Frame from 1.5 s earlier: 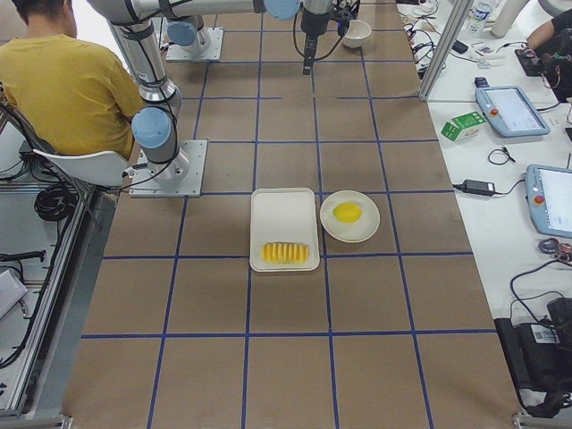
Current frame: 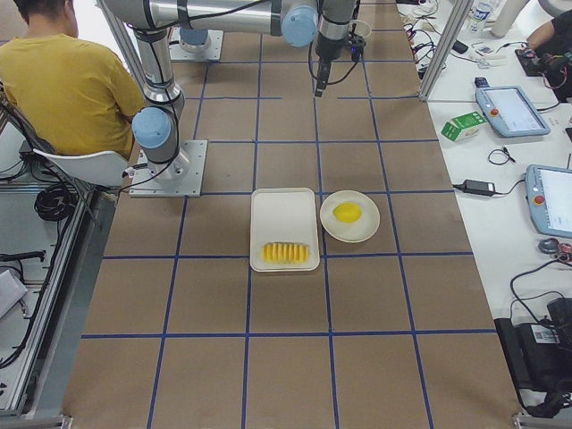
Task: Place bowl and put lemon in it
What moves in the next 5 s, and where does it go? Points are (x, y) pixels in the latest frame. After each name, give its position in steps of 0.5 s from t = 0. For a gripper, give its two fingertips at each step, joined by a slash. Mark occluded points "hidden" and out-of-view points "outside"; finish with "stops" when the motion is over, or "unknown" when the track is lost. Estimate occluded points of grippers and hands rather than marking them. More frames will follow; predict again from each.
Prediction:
white bowl: (355, 34) (355, 34) (355, 34) (353, 35) (352, 36) (348, 40) (334, 62) (320, 84) stops
yellow lemon: (347, 213) (347, 213) (347, 213) (346, 213) (345, 213) (344, 210) (340, 188) (336, 166) (329, 110) (327, 87) (325, 68)
left gripper: (318, 97)/(320, 88) (335, 147)/(334, 137) (352, 198)/(349, 186) (354, 211)/(351, 198) (354, 216)/(350, 203) (352, 217)/(349, 204) (348, 195)/(346, 183) (344, 173)/(342, 161) (335, 116)/(334, 105) (333, 92)/(332, 82) (331, 72)/(330, 63)
right gripper: outside outside (350, 33)/(350, 26) (349, 33)/(349, 27) (348, 34)/(348, 28) (345, 37)/(345, 32) (332, 57)/(332, 53) (319, 78)/(319, 74) outside outside outside

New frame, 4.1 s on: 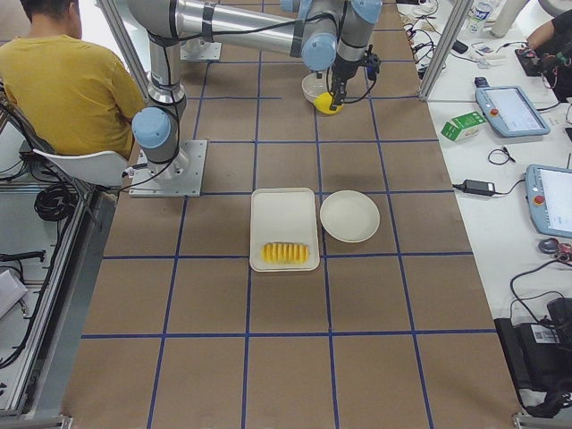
yellow lemon: (328, 104) (327, 85) (325, 69) (322, 74) (320, 80) (318, 87) stops
left gripper: (334, 110)/(333, 99) (332, 90)/(331, 80) (330, 73)/(329, 64) (327, 79)/(326, 70) (324, 85)/(323, 76) (322, 92)/(321, 83) (321, 94)/(321, 85) (325, 91)/(325, 82) (328, 88)/(329, 79) (327, 85)/(328, 76) (315, 82)/(316, 73)

